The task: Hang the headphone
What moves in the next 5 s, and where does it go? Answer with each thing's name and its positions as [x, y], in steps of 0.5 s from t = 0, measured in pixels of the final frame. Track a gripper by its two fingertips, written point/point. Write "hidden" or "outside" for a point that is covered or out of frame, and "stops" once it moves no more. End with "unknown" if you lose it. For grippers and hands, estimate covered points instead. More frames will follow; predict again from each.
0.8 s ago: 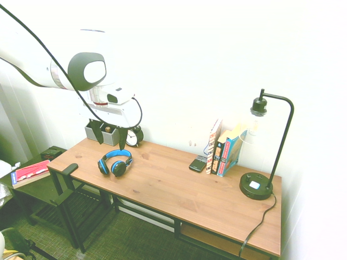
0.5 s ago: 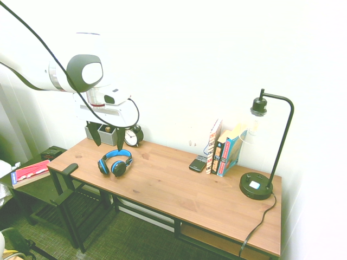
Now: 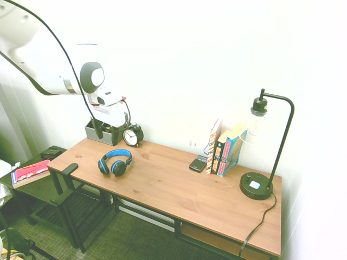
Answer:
blue and black headphones: [115, 162] [115, 162] [115, 162] [115, 162] [115, 158] [114, 153] [105, 151] [71, 158] [49, 168] [47, 185] [49, 196]
gripper: [118, 145]/[105, 138] [117, 147]/[111, 140] [118, 156]/[112, 148] [121, 157]/[115, 150] [119, 155]/[116, 152] [116, 150]/[116, 150] [97, 129]/[97, 129] [53, 145]/[53, 145] [36, 161]/[36, 161] [31, 178]/[31, 178] [32, 197]/[32, 197]

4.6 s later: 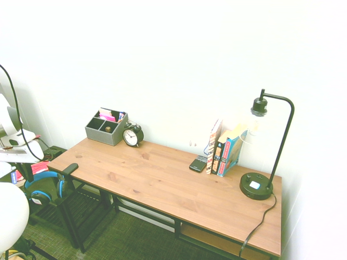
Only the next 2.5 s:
blue and black headphones: [47, 188] [50, 197] [53, 207] [63, 210] [68, 209] [66, 209]
gripper: [31, 182]/[31, 182] [33, 198]/[33, 198] [38, 200]/[38, 200] [39, 200]/[37, 200] [42, 182]/[33, 182] [85, 150]/[67, 150]

